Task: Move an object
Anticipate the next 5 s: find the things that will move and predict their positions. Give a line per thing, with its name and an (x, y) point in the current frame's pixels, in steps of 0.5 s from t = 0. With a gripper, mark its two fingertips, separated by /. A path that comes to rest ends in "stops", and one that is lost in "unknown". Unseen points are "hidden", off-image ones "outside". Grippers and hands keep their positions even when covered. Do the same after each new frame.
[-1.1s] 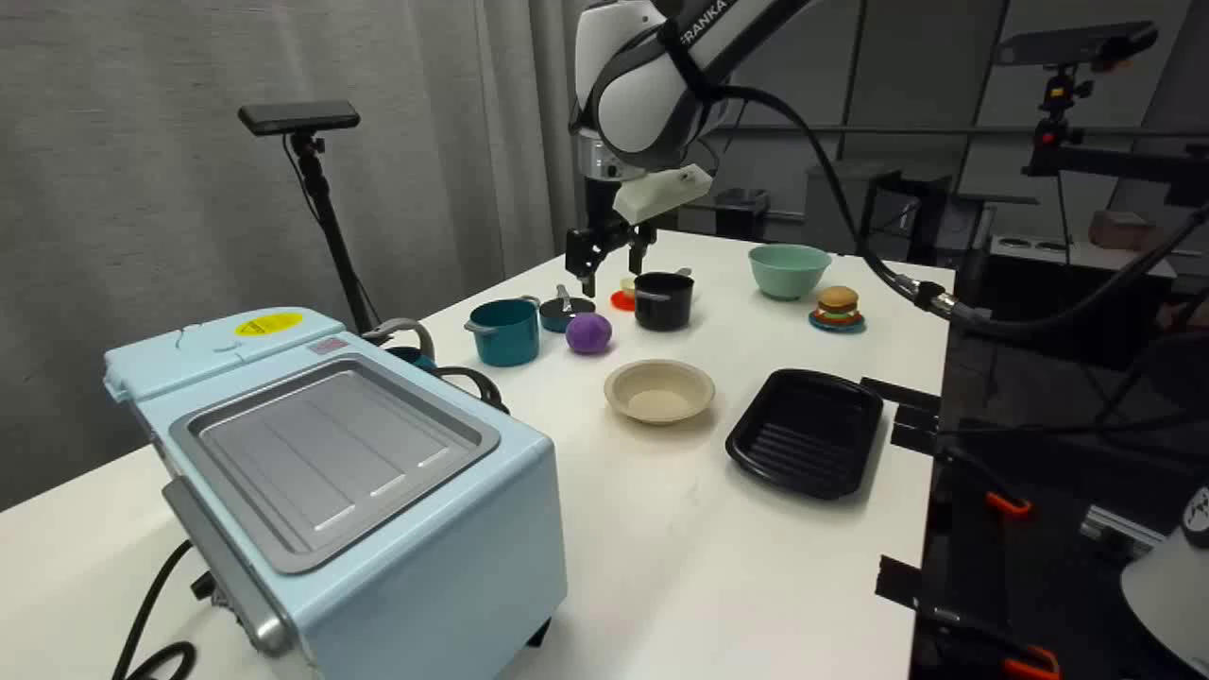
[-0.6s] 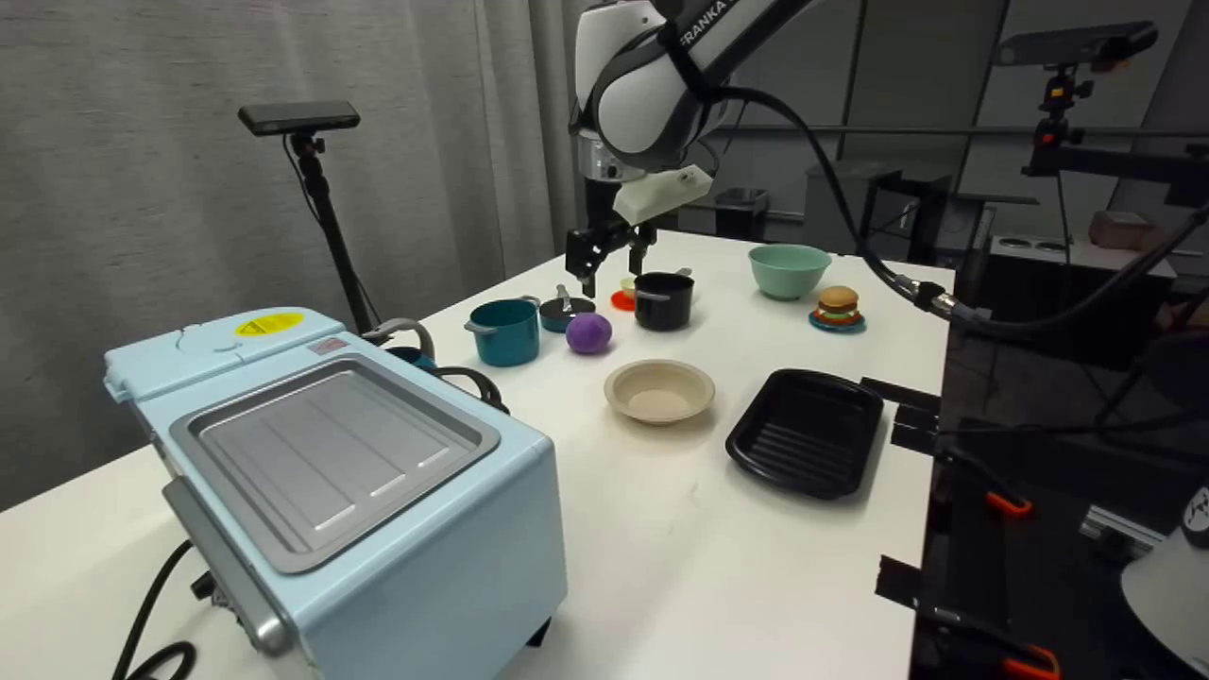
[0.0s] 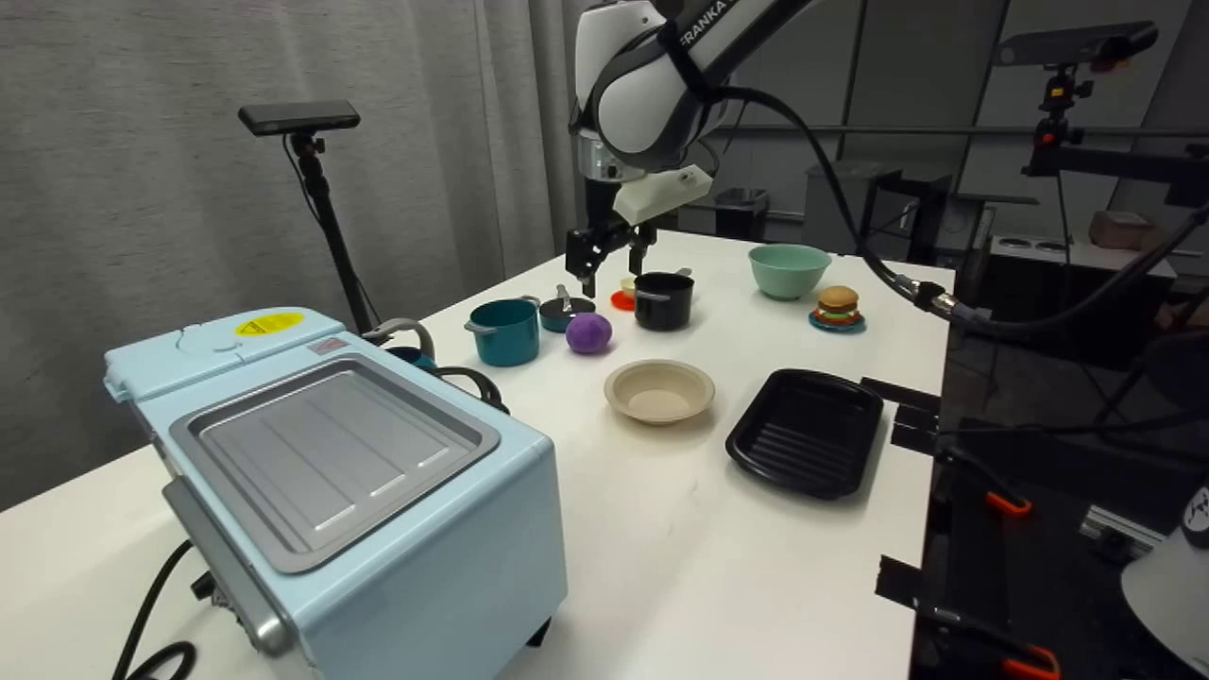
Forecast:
purple plush ball: (587, 334) (587, 334) (587, 334) (587, 334) (587, 334) (583, 333) (574, 306) (566, 279) (567, 265) (598, 290) (617, 318)
black robot gripper: (589, 297)/(637, 274) (589, 297)/(637, 274) (575, 311)/(622, 285) (557, 321)/(604, 297) (576, 324)/(615, 301) (572, 327)/(592, 316) (566, 299)/(582, 289) (560, 271)/(572, 263) (563, 257)/(572, 250) (593, 281)/(601, 274) (612, 308)/(620, 300)

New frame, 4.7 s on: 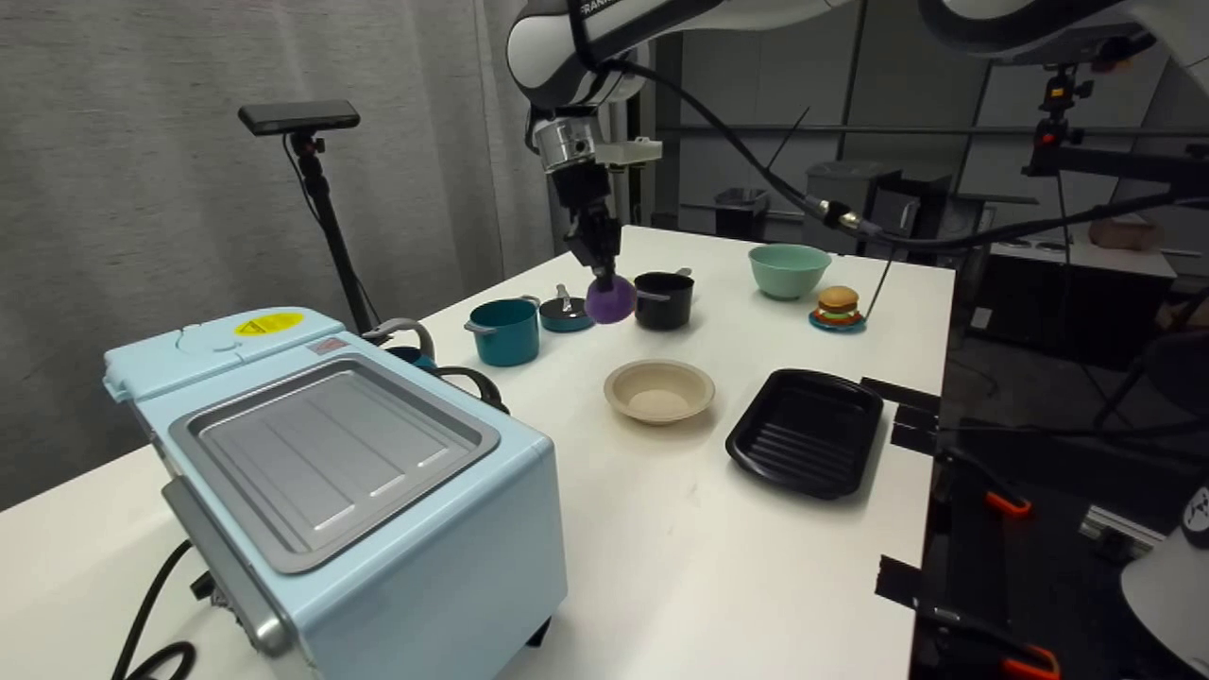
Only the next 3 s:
purple plush ball: (608, 298) (621, 328) (634, 358) (646, 385) stops
black robot gripper: (603, 289)/(610, 281) (617, 318)/(626, 310) (632, 347)/(641, 338) (646, 373)/(656, 363) (637, 351)/(662, 335) (631, 334)/(667, 314) (632, 334)/(668, 314)

